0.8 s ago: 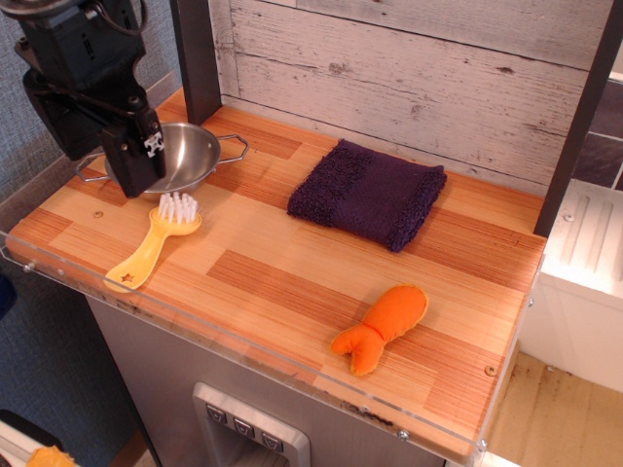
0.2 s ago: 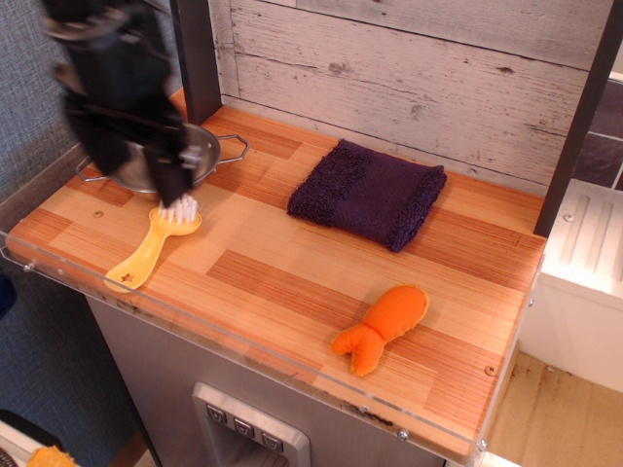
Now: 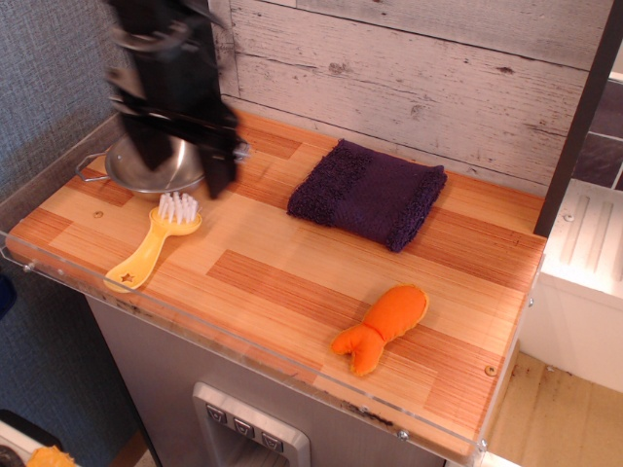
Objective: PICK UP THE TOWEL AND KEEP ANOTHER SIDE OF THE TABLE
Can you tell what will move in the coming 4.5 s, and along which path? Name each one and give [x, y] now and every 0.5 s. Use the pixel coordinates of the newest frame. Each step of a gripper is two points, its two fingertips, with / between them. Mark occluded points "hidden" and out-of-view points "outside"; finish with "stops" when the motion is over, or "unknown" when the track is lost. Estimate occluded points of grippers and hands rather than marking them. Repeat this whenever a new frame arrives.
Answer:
purple towel: [367, 194] [367, 194] [367, 194] [360, 199] [323, 228] [287, 256] [250, 284] stops
black robot gripper: [157, 166]/[217, 195] [261, 162]/[319, 186] [305, 164]/[358, 190] [317, 181]/[367, 208] [275, 215]/[323, 244] [232, 248]/[279, 281] [189, 282]/[236, 317] [180, 203]/[235, 238] [168, 143]/[233, 175] [175, 134]/[242, 162]

